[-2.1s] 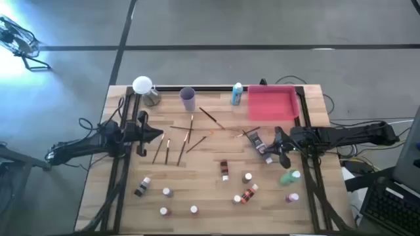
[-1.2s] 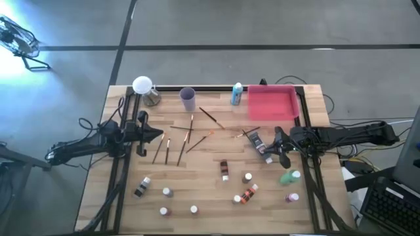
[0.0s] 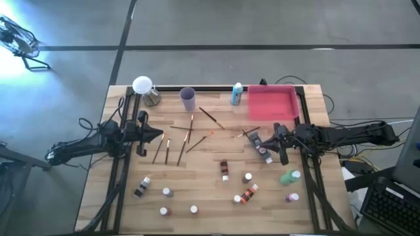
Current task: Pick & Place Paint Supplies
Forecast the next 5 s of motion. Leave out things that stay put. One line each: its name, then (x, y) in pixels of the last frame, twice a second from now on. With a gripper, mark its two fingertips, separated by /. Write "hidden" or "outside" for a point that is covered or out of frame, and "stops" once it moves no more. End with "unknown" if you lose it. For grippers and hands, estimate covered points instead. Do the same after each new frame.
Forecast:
robot's right gripper: (260, 146)/(260, 146) (259, 137)/(259, 137) (260, 130)/(260, 130) (257, 128)/(257, 127) (246, 131)/(246, 126) (250, 136)/(251, 129) (246, 140)/(246, 133) (237, 136)/(237, 131) (240, 140)/(238, 133) (239, 138)/(238, 132) (237, 140)/(237, 135)

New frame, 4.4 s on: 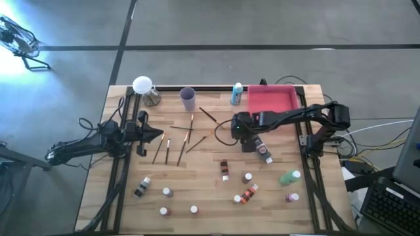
robot's left gripper: (167, 133)/(167, 134) (167, 133)/(167, 134) (167, 133)/(167, 134) (167, 133)/(167, 134) (167, 133)/(167, 134) (167, 133)/(167, 134) (165, 131)/(165, 132) (163, 128)/(163, 129) (168, 128)/(168, 129) (188, 125)/(188, 130) (211, 124)/(210, 129)
robot's right gripper: (239, 139)/(238, 132) (238, 140)/(237, 135) (238, 140)/(237, 136) (237, 137)/(237, 137) (236, 131)/(236, 131) (230, 120)/(230, 120) (223, 116)/(223, 116) (220, 127)/(220, 127) (219, 135)/(219, 135) (218, 133)/(218, 133) (217, 125)/(217, 125)

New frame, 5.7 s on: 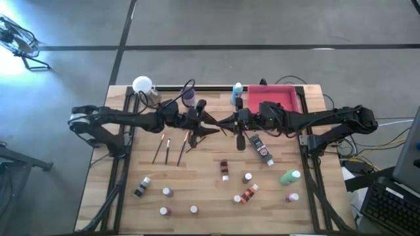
black paintbrush with pale bristles: (219, 127) (219, 127) (220, 128) (220, 128) (210, 113) (200, 99) (190, 84) (189, 91) (188, 94) stops
robot's left gripper: (221, 124)/(220, 130) (221, 123)/(221, 128) (221, 125)/(221, 125) (221, 126)/(221, 126) (214, 109)/(214, 110) (200, 84)/(200, 85) (191, 77)/(191, 77) (189, 85)/(189, 85) (188, 89)/(189, 89) (190, 92)/(190, 92) (189, 91)/(190, 93)
robot's right gripper: (217, 124)/(217, 124) (217, 124)/(217, 124) (217, 124)/(217, 124) (220, 125)/(220, 122) (237, 126)/(239, 120) (251, 117)/(255, 112) (258, 112)/(262, 108) stops

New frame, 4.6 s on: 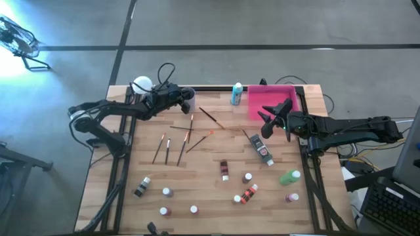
robot's left gripper: (190, 92)/(190, 92) (189, 91)/(191, 93) (189, 83)/(192, 86) (191, 90)/(192, 93) (194, 121)/(194, 125) (197, 126)/(197, 131) (197, 128)/(197, 132) (193, 124)/(193, 128) (199, 129)/(198, 133) stops
robot's right gripper: (258, 112)/(262, 107) (258, 112)/(262, 107) (257, 112)/(262, 107) (258, 112)/(262, 108) (254, 112)/(257, 109) (250, 115)/(252, 112) (246, 115)/(247, 114) stops

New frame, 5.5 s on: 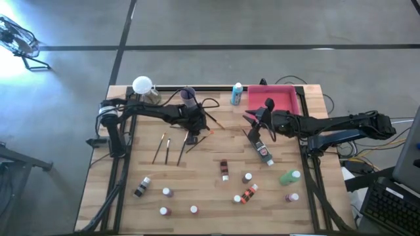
thin dark paintbrush: (183, 128) (182, 131) (186, 119) (191, 97) (192, 77) (191, 78) (191, 84) (191, 89) (191, 93) hidden hidden
robot's left gripper: (200, 130)/(200, 133) (200, 132)/(200, 132) (202, 118)/(202, 118) (206, 85)/(206, 85) (195, 67)/(195, 67) (192, 69)/(192, 69) (195, 75)/(195, 75) (194, 81)/(194, 81) (195, 84)/(195, 84) (194, 85)/(196, 86) (194, 71)/(196, 73)

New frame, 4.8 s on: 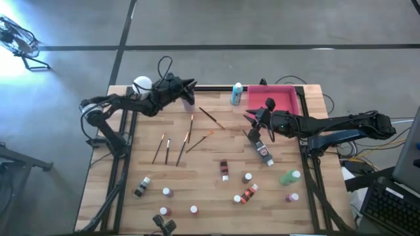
robot's left gripper: (194, 79)/(197, 81) (198, 74)/(200, 78) (192, 91)/(195, 95) (171, 108)/(174, 110) (172, 113)/(175, 115) (190, 111)/(193, 114) stops
robot's right gripper: (244, 115)/(246, 111) (243, 116)/(246, 111) (243, 116)/(246, 111) (244, 115)/(246, 111) (244, 114)/(246, 111) (238, 118)/(241, 115) (238, 120)/(240, 117) (238, 126)/(239, 121) stops

